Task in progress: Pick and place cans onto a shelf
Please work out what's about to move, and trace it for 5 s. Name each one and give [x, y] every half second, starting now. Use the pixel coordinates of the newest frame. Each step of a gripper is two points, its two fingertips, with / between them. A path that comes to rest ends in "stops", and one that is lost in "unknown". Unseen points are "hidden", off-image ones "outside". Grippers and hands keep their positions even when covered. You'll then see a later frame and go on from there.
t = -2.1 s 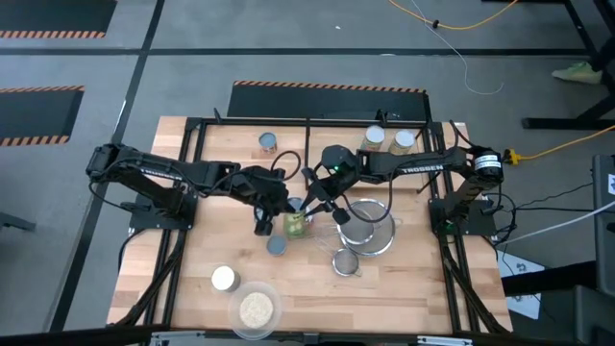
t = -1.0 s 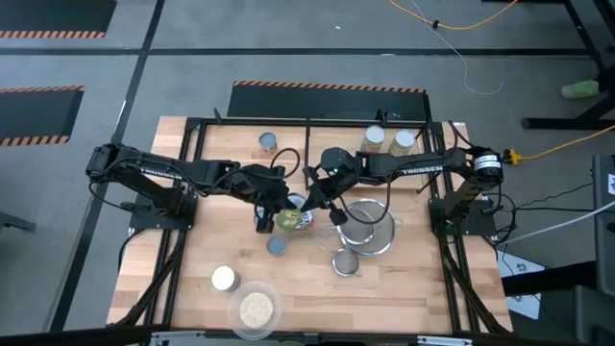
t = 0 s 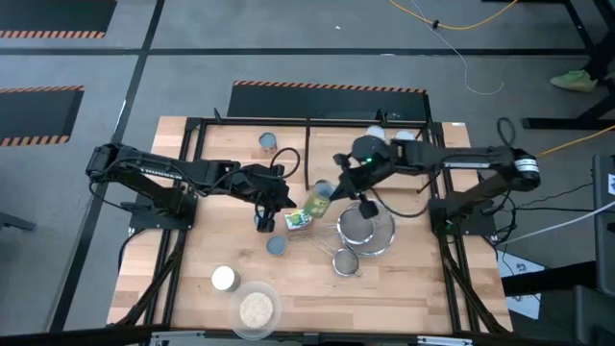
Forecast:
green-labelled can: [319, 199] [337, 168] [347, 136] stops
robot's right gripper: [331, 200]/[331, 200] [348, 172]/[348, 171] [353, 141]/[353, 141] [350, 145]/[350, 145] [349, 144]/[349, 144] [352, 144]/[352, 144] [352, 145]/[352, 143] stops

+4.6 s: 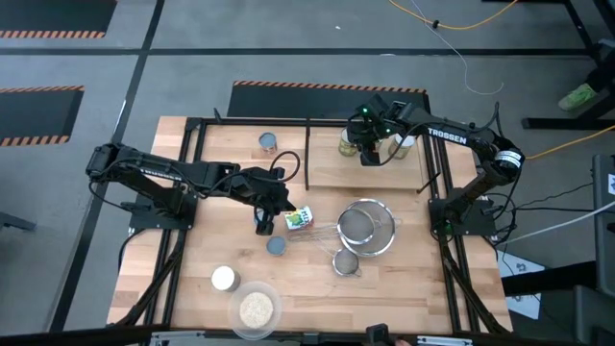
robot's left gripper: [296, 209]/[296, 209] [296, 210]/[296, 210] [289, 235]/[289, 235] [266, 272]/[266, 275] [229, 294]/[231, 298] [220, 292]/[222, 296] [226, 288]/[227, 293] [228, 284]/[229, 289] [232, 280]/[234, 285] [240, 273]/[241, 277] [240, 274]/[242, 278]
robot's right gripper: [352, 148]/[351, 140] [352, 145]/[352, 137] [348, 161]/[346, 152] [345, 191]/[341, 182] [345, 200]/[340, 192] stops

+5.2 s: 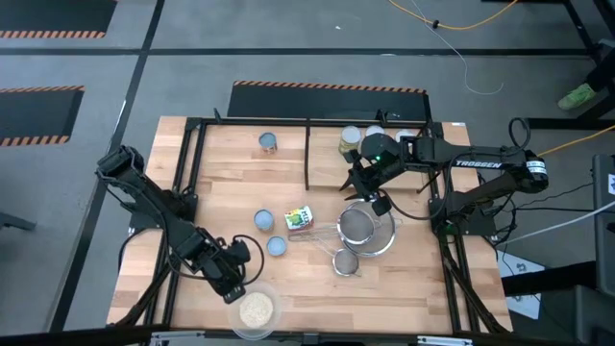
tan-labelled can: hidden [230, 278] hidden hidden [232, 276] [234, 275] [243, 264] [258, 253] [282, 243] [306, 234] [317, 201]
robot's left gripper: [238, 276]/[240, 281] [236, 282]/[238, 287] [236, 283]/[237, 288] [236, 283]/[238, 288] [237, 279]/[239, 283] [238, 280]/[239, 281] [244, 270]/[244, 270] [258, 259]/[258, 259] [273, 263]/[273, 263] [297, 242]/[297, 242] [317, 200]/[317, 200]
robot's right gripper: [345, 200]/[340, 191] [345, 200]/[340, 191] [345, 200]/[341, 192] [345, 200]/[341, 192] [345, 200]/[341, 192] [345, 200]/[341, 192] [345, 200]/[340, 191] [341, 198]/[337, 189] [341, 198]/[336, 189] [343, 193]/[339, 184] [361, 171]/[359, 161]

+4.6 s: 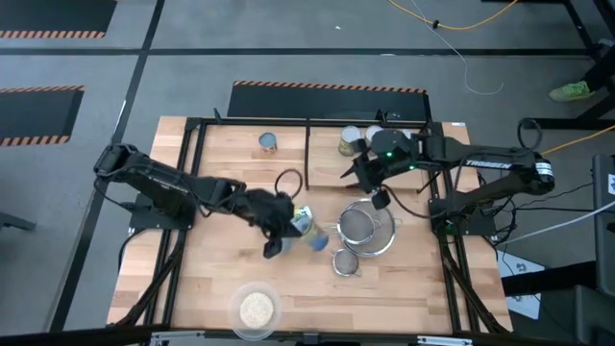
tan-labelled can: [310, 232] [319, 194] [328, 155] [333, 140] [333, 151] hidden hidden hidden hidden hidden hidden
robot's left gripper: [302, 235]/[302, 235] [319, 190]/[319, 190] [323, 147]/[323, 147] [338, 137]/[338, 137] [336, 157]/[336, 157] [334, 159]/[334, 159] [332, 149]/[332, 149] [332, 136]/[332, 136] [333, 140]/[333, 140] stops
robot's right gripper: [345, 187]/[341, 178] [363, 167]/[361, 157] [370, 150]/[370, 141] [375, 141]/[375, 131] [379, 158]/[377, 149] [378, 164]/[376, 155] stops

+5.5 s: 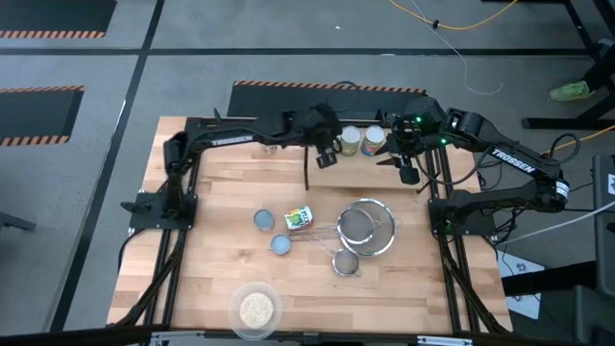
robot's left gripper: [334, 135]/[335, 138] [296, 145]/[297, 148] [280, 177]/[280, 180] [277, 190]/[277, 193] stops
robot's right gripper: [377, 164]/[375, 155] [377, 166]/[375, 157] [362, 152]/[362, 143] [332, 142]/[333, 135] [322, 145]/[323, 138] [322, 145]/[324, 137] [322, 147]/[324, 139] [322, 146]/[324, 140] [323, 143]/[323, 143] stops

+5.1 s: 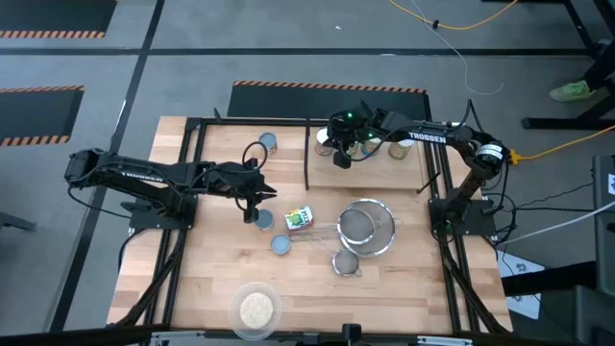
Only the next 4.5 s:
robot's right gripper: [324, 145]/[324, 145] [324, 147]/[324, 143] [324, 147]/[325, 141] [334, 139]/[335, 132] [338, 183]/[337, 177] [329, 207]/[329, 202] [321, 219]/[320, 214] [319, 221]/[318, 216] stops

